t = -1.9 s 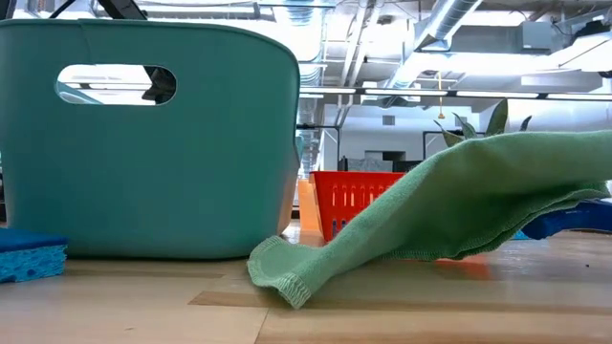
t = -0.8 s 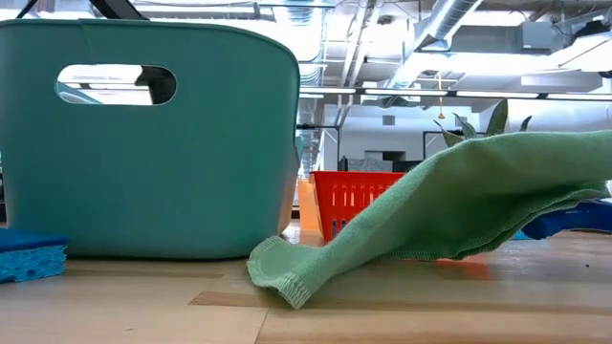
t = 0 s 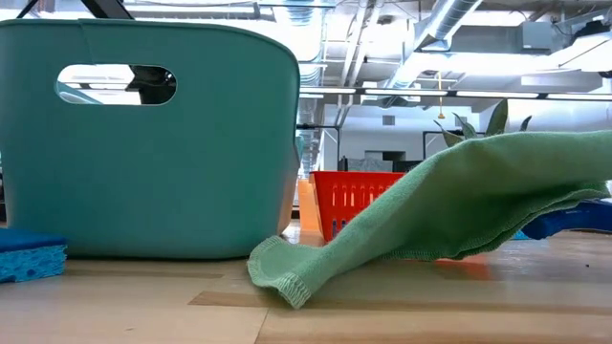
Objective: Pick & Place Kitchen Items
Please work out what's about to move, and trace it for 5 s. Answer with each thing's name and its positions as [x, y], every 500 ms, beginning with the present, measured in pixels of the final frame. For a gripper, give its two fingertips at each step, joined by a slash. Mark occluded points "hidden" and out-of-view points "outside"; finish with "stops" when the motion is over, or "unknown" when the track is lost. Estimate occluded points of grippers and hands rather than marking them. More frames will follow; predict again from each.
robot's left gripper: [184, 196]/[169, 200] [184, 201]/[168, 205] [180, 206]/[169, 208] [184, 199]/[175, 201] [194, 185]/[191, 186] [203, 184]/[195, 186] [203, 203]/[191, 208] [200, 206]/[191, 209] [222, 186]/[215, 189] [253, 114]/[255, 113] [261, 88]/[265, 82]

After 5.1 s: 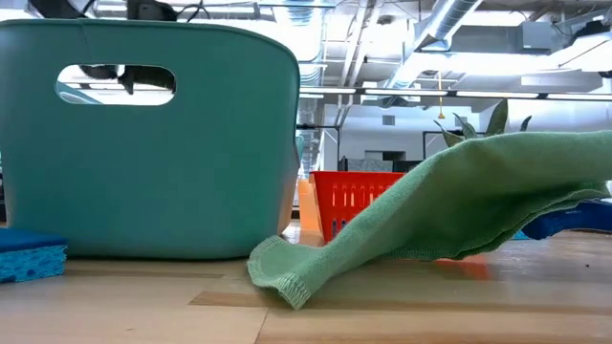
robot's left gripper: [258, 84]/[262, 79] [248, 100]/[252, 95] [250, 114]/[255, 111] [254, 121]/[258, 117] [252, 124]/[259, 118] [254, 119]/[263, 109] [243, 62]/[248, 45] [263, 14]/outside [276, 42]/[284, 30] [263, 78]/[264, 69] [261, 108]/[259, 100]

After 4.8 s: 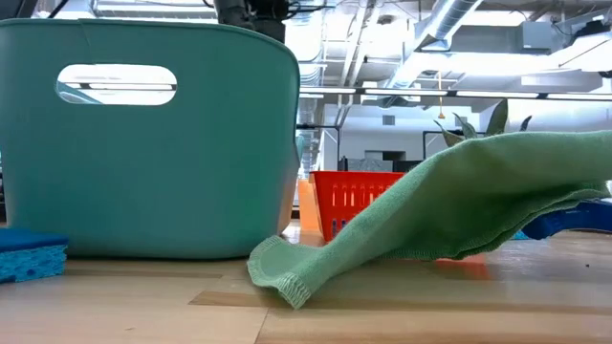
white bottle: hidden hidden hidden hidden hidden hidden hidden [308, 111] [324, 134] [331, 152] [326, 157]
robot's left gripper: [259, 97]/[257, 90] [251, 123]/[249, 116] [248, 127]/[247, 121] [248, 123]/[248, 119] [248, 122]/[247, 120] [246, 108]/[242, 106] [262, 79]/[259, 77] [294, 65]/[292, 63] [326, 88]/[326, 87] [327, 109]/[327, 108] [323, 110]/[322, 107]

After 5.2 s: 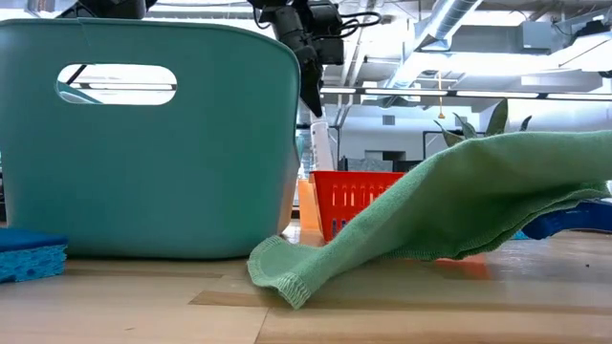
white bottle: [322, 158] [311, 166] [315, 166] stops
robot's left gripper: [321, 110]/[320, 107] [314, 123]/[313, 120] [315, 127]/[313, 123] [323, 113]/[322, 107] [331, 30]/[333, 21] outside outside outside stops
robot's right gripper: outside outside outside outside outside outside outside [507, 27]/[521, 38] [541, 117]/[567, 123] [517, 158]/[543, 167] [506, 198]/[528, 206]

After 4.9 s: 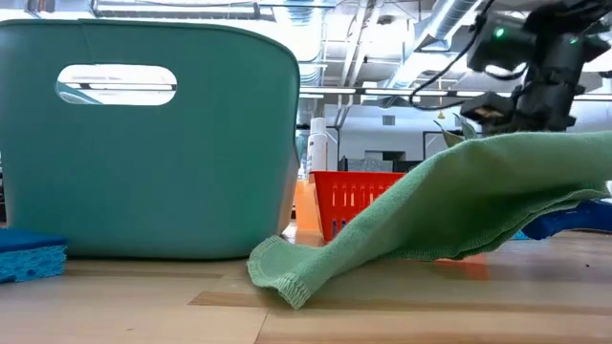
blue sponge: [499, 228] [499, 228] [499, 228] [507, 229] [543, 231] [549, 199] [523, 165] [485, 132] [433, 119] [402, 136] [395, 154]
robot's right gripper: [504, 191]/[526, 199] [500, 222]/[519, 229] [506, 233]/[522, 239] [518, 233]/[518, 233] [554, 232]/[554, 232] [578, 187]/[578, 187] [562, 158]/[562, 158] [519, 132]/[519, 132] [457, 115]/[457, 115] [429, 131]/[429, 131] [432, 151]/[432, 151]

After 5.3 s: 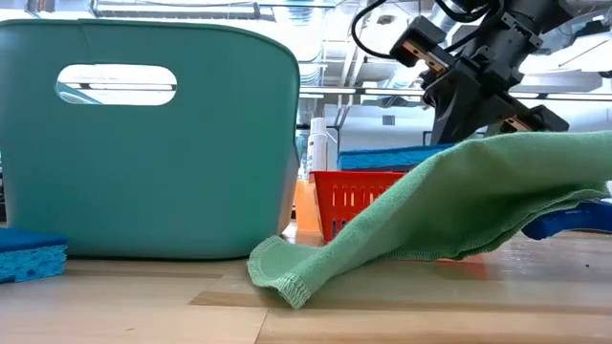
blue sponge: [398, 161] [393, 181] [391, 188] [389, 191] [387, 194] [379, 200] [378, 203] [379, 205] stops
robot's right gripper: [434, 154]/[434, 154] [432, 171]/[432, 171] [437, 173]/[437, 173] [434, 173]/[434, 173] [433, 172]/[433, 172] [422, 183]/[422, 183] [422, 182]/[422, 182] [422, 183]/[428, 186] [420, 182]/[435, 190] [419, 163]/[435, 173] [417, 105]/[430, 116]

